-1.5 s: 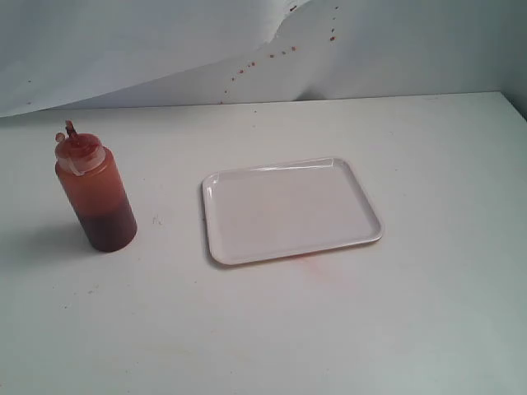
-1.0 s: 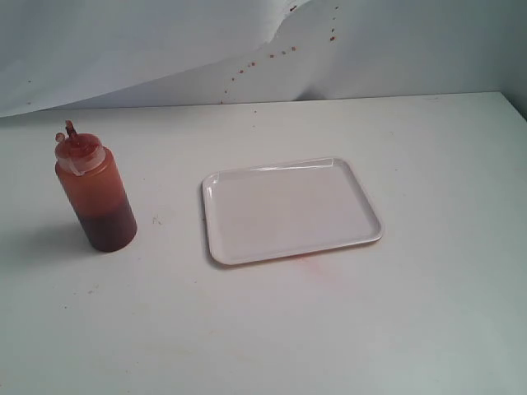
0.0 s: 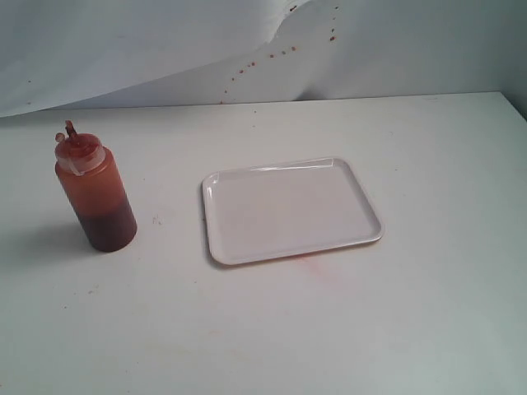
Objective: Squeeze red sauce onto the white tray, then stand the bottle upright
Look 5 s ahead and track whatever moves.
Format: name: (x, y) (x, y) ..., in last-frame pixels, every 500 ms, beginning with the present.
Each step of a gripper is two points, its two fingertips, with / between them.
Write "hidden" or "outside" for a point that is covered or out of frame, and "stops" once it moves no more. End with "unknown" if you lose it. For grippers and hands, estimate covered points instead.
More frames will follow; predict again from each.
red sauce squeeze bottle: (96, 192) (96, 192) (96, 192) (96, 192) (96, 192) (96, 192) (96, 192) (96, 192) (97, 190) (101, 185) (106, 178)
robot's left gripper: outside outside (42, 197)/(42, 197) (88, 254)/(88, 254) (62, 243)/(99, 249) (38, 236)/(105, 235) (40, 235)/(106, 236) (56, 235)/(121, 253) (74, 238)/(135, 258) (92, 215)/(148, 232) (107, 187)/(160, 202)

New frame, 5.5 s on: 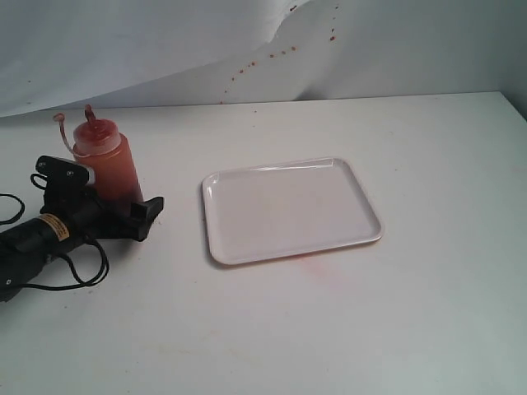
red sauce squeeze bottle: (110, 174) (115, 171) (117, 170) (102, 147) (140, 149) (227, 147) (251, 97) (266, 109) (248, 98) (228, 93) (224, 101)
robot's left gripper: (110, 185)/(162, 200) (119, 188)/(154, 198) (119, 188)/(154, 199) (105, 163)/(143, 176) (135, 153)/(168, 177) (217, 149)/(242, 190) (212, 93)/(228, 146) (224, 68)/(220, 126) (215, 35)/(197, 91) (218, 28)/(183, 73) (224, 44)/(186, 84)
robot's right gripper: outside outside outside outside outside outside outside (421, 128)/(516, 55) (329, 201)/(393, 117) (321, 184)/(396, 121) (260, 185)/(322, 131)

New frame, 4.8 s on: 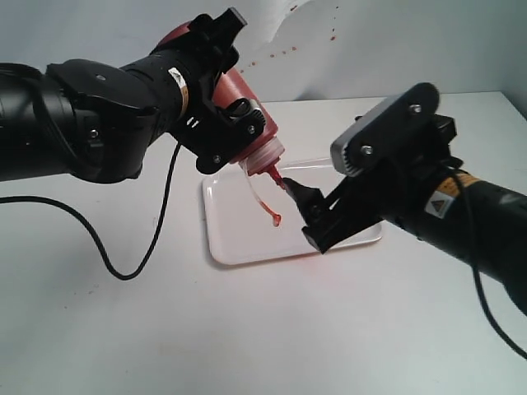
robot's left gripper: (223, 42)/(186, 82) (227, 57)/(188, 93) (224, 54)/(185, 90) (223, 53)/(184, 89) (223, 48)/(184, 86) (223, 48)/(184, 86) (223, 48)/(184, 86) (223, 48)/(184, 86) (221, 48)/(182, 85) (223, 49)/(185, 86) (226, 50)/(187, 87)
robot's right gripper: (289, 182)/(356, 126) (232, 174)/(291, 123) (213, 161)/(271, 114) (218, 153)/(278, 115) (241, 133)/(296, 103) (266, 110)/(304, 95) (272, 110)/(314, 93) (252, 134)/(282, 117) (214, 135)/(247, 107) (221, 124)/(247, 101) (220, 129)/(259, 98)

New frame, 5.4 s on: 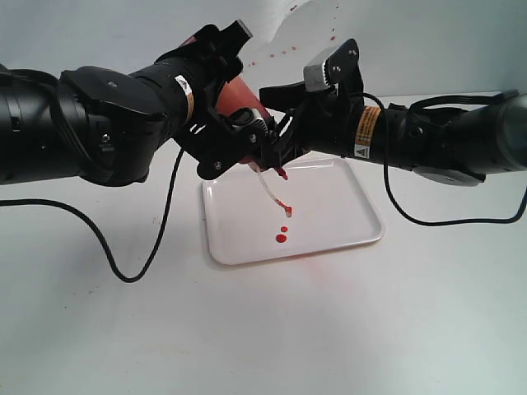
red sauce squeeze bottle: (228, 101) (228, 102) (229, 104) (229, 105) (229, 105) (229, 105) (227, 95) (210, 74) (161, 63) (118, 76) (129, 94)
robot's left gripper: (227, 51)/(189, 88) (228, 55)/(189, 92) (228, 55)/(189, 92) (228, 55)/(190, 92) (228, 55)/(190, 92) (228, 55)/(190, 92) (215, 47)/(181, 89) (167, 40)/(166, 97) (94, 53)/(147, 99) (72, 121)/(136, 138) (97, 132)/(158, 153)
robot's right gripper: (220, 127)/(257, 96) (218, 133)/(244, 101) (215, 135)/(246, 98) (214, 137)/(246, 98) (218, 133)/(244, 102) (211, 151)/(249, 103) (279, 135)/(314, 72) (313, 84)/(356, 35) (300, 109)/(335, 64) (183, 93)/(223, 71) (106, 80)/(162, 62)

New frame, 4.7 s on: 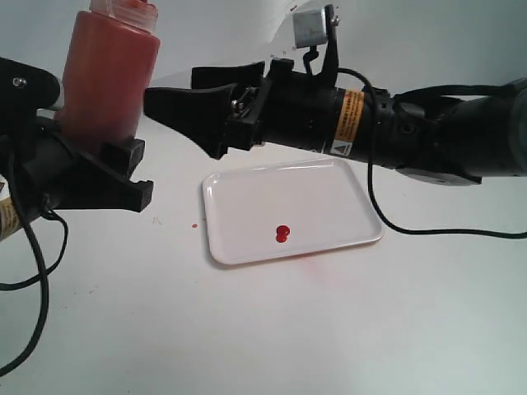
red sauce squeeze bottle: (106, 86) (145, 100) (136, 95) (132, 95) (158, 125) (167, 173) (163, 210) (140, 216) (128, 220) stops
robot's left gripper: (77, 128)/(140, 146) (120, 143)/(177, 170) (118, 141)/(174, 169) (115, 140)/(172, 168) (86, 124)/(176, 163) outside/(76, 148) outside/(39, 139) outside/(18, 129) outside outside outside
robot's right gripper: (145, 97)/(190, 74) (76, 74)/(139, 56) (82, 70)/(130, 58) (79, 75)/(128, 57) (102, 100)/(147, 76) (135, 140)/(175, 116) (120, 203)/(155, 171) (79, 204)/(116, 169) (62, 204)/(120, 152) outside/(51, 28) outside

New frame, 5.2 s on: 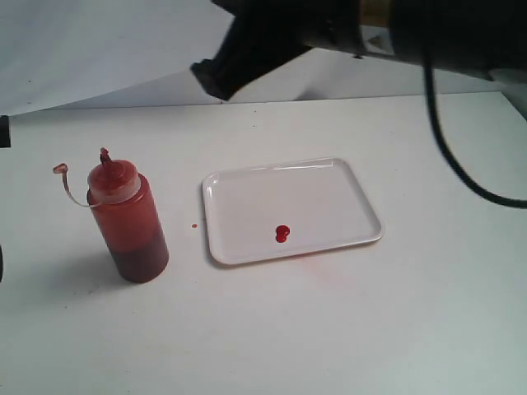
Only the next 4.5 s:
robot's right gripper: outside (392, 56)/(392, 55) (494, 111)/(494, 111) stops

